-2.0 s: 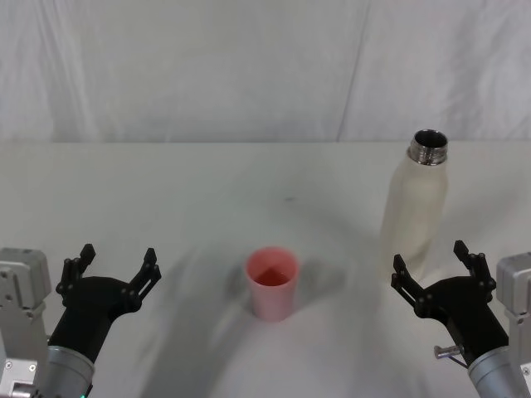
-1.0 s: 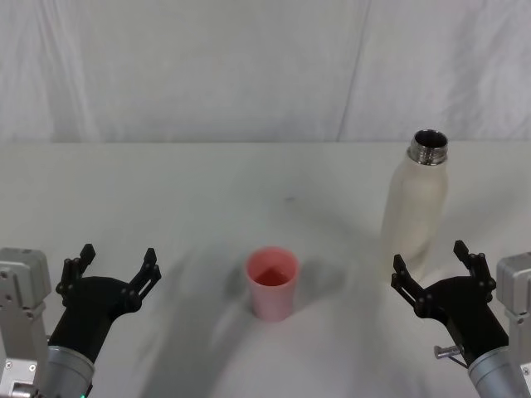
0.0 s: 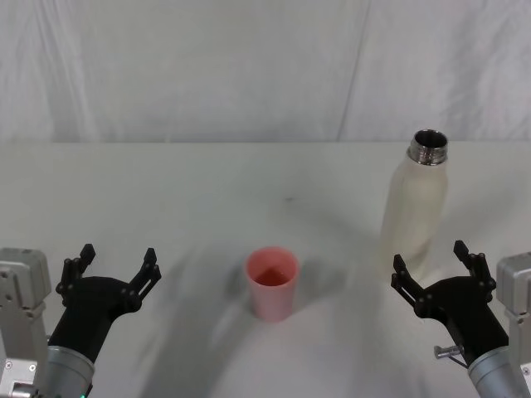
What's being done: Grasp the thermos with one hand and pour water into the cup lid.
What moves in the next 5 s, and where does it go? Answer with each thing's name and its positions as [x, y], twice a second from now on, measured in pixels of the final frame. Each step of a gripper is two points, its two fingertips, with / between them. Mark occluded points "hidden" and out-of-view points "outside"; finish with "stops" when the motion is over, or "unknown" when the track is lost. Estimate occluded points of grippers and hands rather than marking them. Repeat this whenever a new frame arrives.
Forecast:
robot's right gripper: [398, 253]/[455, 242] [398, 253]/[455, 242] [398, 253]/[455, 242] [399, 250]/[456, 238] [393, 239]/[449, 225] [390, 232]/[443, 221] [385, 228]/[436, 219] [385, 229]/[435, 220] [381, 220]/[431, 211] stops

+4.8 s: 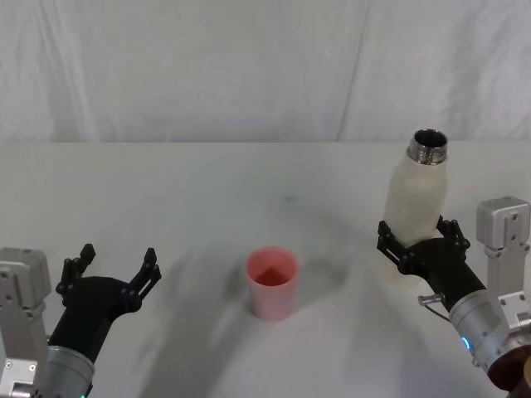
cream thermos bottle: [414, 210] [414, 210] [413, 205] [409, 204] [401, 213] [389, 225] [384, 232] [382, 236] [376, 232] [370, 227] [368, 223]
robot's right gripper: [382, 220]/[429, 211] [382, 220]/[429, 211] [385, 214]/[434, 199] [387, 215]/[438, 187] [387, 230]/[432, 196] [383, 246]/[421, 208] [379, 251]/[413, 212] [377, 253]/[406, 213] [371, 249]/[397, 208] [365, 240]/[388, 198] [367, 237]/[387, 194]

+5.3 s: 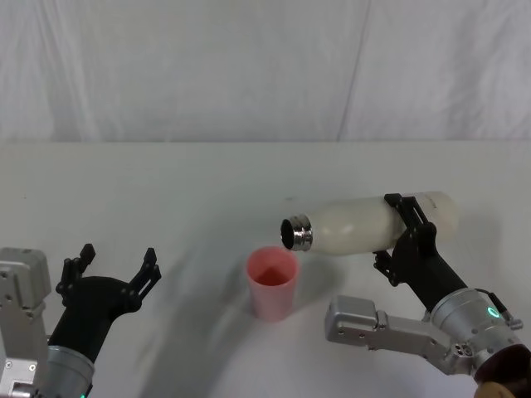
robot's right gripper: [370, 238]/[388, 195] [369, 238]/[386, 195] [371, 238]/[385, 196] [372, 235]/[385, 193] [372, 231]/[384, 189] [371, 229]/[383, 187] [371, 229]/[383, 187] [370, 228]/[382, 186] [371, 227]/[382, 185] [371, 229]/[382, 187] [371, 231]/[382, 190]

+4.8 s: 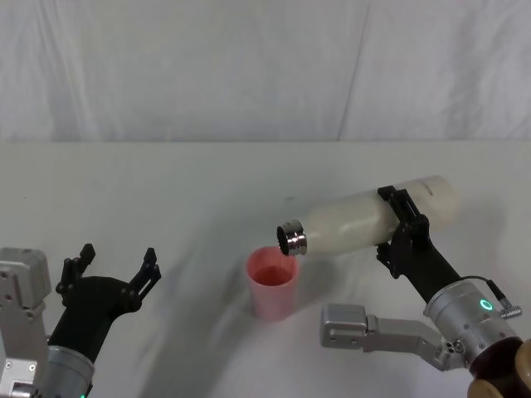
cream thermos bottle: [368, 217] [370, 218] [370, 217] [369, 215] [369, 215] [369, 215] [369, 217] [365, 221] [366, 219] [380, 212] [394, 205]
robot's right gripper: [371, 230]/[382, 188] [372, 231]/[383, 189] [373, 229]/[384, 187] [372, 227]/[382, 186] [373, 227]/[383, 185] [372, 228]/[382, 186] [371, 229]/[381, 187] [366, 235]/[379, 193] [362, 237]/[384, 193] [364, 230]/[404, 190] [370, 221]/[418, 192]

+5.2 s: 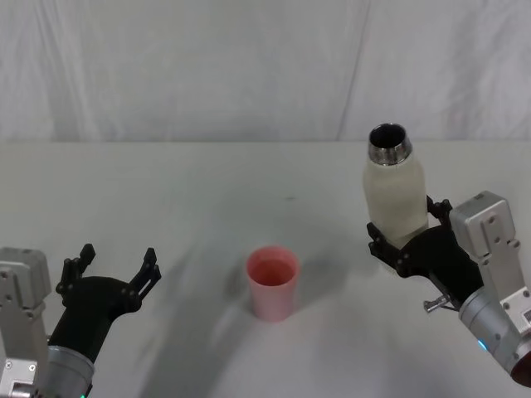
cream thermos bottle: [397, 203] [403, 202] [406, 205] [403, 206] [398, 207] [392, 207] [387, 207] stops
robot's right gripper: [370, 221]/[419, 196] [374, 218]/[422, 200] [375, 219]/[423, 203] [373, 220]/[420, 205] [368, 219]/[415, 205] [362, 220]/[408, 206] [357, 219]/[403, 205] stops

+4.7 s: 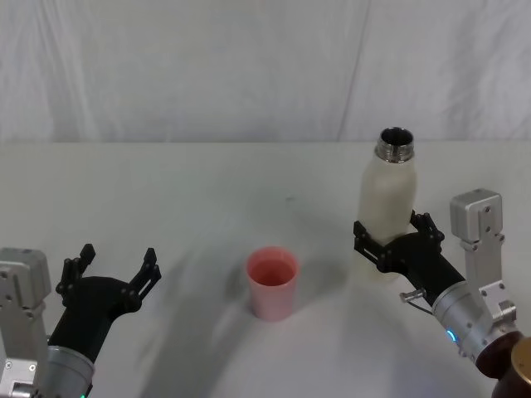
robot's right gripper: [357, 220]/[402, 207] [356, 221]/[403, 207] [356, 221]/[403, 207] [358, 224]/[405, 210] [359, 232]/[406, 217] [364, 239]/[411, 225] [376, 238]/[424, 225] [385, 231]/[436, 219] [389, 234]/[441, 221] [390, 235]/[444, 221] [376, 239]/[431, 222]

